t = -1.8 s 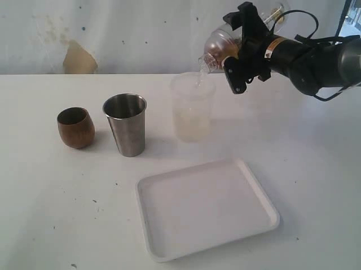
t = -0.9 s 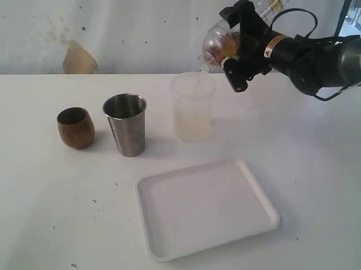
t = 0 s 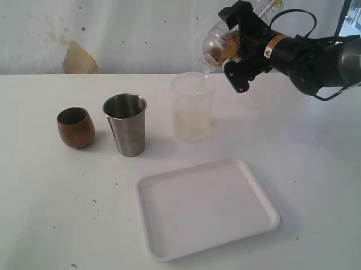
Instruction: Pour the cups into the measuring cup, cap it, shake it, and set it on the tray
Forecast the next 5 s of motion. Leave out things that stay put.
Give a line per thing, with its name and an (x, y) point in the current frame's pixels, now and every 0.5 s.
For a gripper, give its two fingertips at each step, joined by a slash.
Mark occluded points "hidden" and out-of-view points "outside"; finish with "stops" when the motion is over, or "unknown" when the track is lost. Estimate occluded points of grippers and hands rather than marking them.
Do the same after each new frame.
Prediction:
clear plastic shaker: (242, 32) (241, 32) (241, 32) (241, 32) (240, 31) (239, 30) (239, 30) (239, 30) (241, 28) (246, 25) (241, 52)
robot's right gripper: (237, 42)/(222, 13) (237, 42)/(222, 13) (237, 39)/(220, 12) (237, 39)/(220, 11) (237, 35)/(219, 9) (237, 35)/(219, 9) (237, 35)/(219, 9) (237, 35)/(219, 9) (238, 35)/(221, 8) (233, 28)/outside (248, 2)/(283, 4)

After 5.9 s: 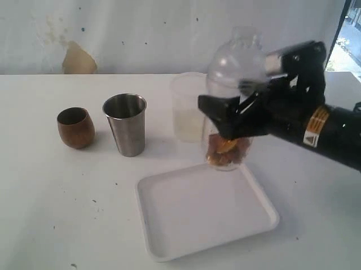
clear plastic shaker: (233, 100) (198, 130) (165, 156) (157, 164) (158, 165) stops
robot's right gripper: (198, 102)/(233, 87) (133, 173)/(159, 135) (133, 176)/(159, 139) (129, 182)/(154, 145) (129, 183)/(159, 145) (129, 185)/(161, 145) (128, 173)/(162, 131) (128, 121)/(169, 88) (165, 55)/(223, 23) (301, 8)/outside outside

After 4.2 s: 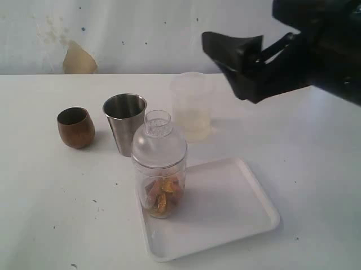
robot's right gripper: (207, 37)/(274, 4) outside outside outside outside outside outside outside stops

